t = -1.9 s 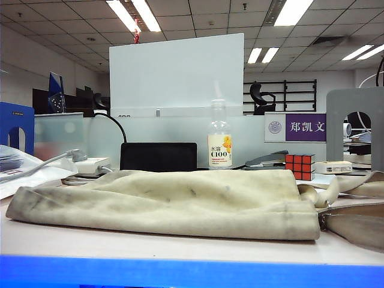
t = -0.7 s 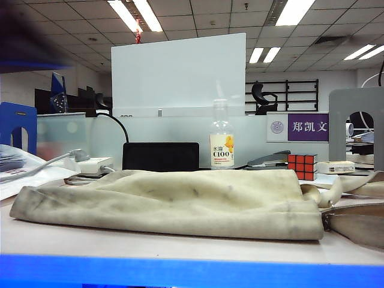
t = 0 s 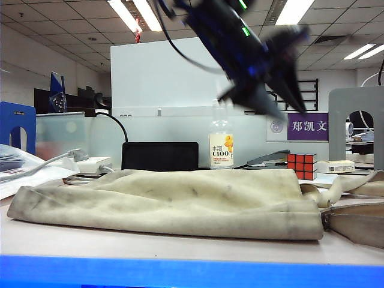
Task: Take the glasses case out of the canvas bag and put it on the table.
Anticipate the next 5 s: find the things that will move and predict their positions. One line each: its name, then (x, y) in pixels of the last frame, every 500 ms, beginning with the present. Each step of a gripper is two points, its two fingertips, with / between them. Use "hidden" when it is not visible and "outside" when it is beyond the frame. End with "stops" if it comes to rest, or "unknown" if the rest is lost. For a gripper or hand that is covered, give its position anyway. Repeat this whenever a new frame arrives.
beige canvas bag: (182, 204) (182, 204) (187, 199) (233, 155) (248, 150) (256, 152) (261, 147) (264, 147) (261, 196) (258, 224) (261, 222)
robot's left gripper: (288, 122)/(306, 114) (333, 155)/(360, 148) (330, 201)/(349, 199) outside (297, 20)/(300, 16) outside outside outside outside outside outside

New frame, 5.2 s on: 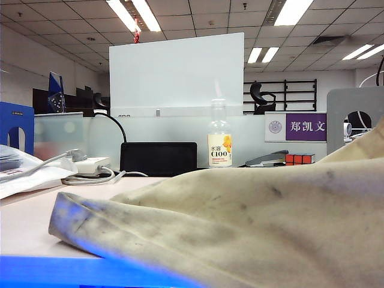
beige canvas bag: (262, 221) (270, 175) (264, 147) (263, 148) (229, 167) (181, 175) (163, 171) (147, 173) (151, 178) (152, 186) (152, 187)
blue cartoon glasses case: hidden hidden hidden hidden hidden hidden (290, 87) (336, 164) (325, 194) stops
robot's left gripper: outside outside outside outside outside outside (117, 98)/(119, 98) outside (179, 7)/outside (150, 137)/(191, 131) outside
robot's right gripper: outside outside (373, 59)/(380, 66) (304, 103)/(317, 122) (230, 180)/(266, 187) (201, 223)/(229, 218) (347, 54)/(378, 55) (329, 213)/(361, 211) outside/(342, 7) outside outside

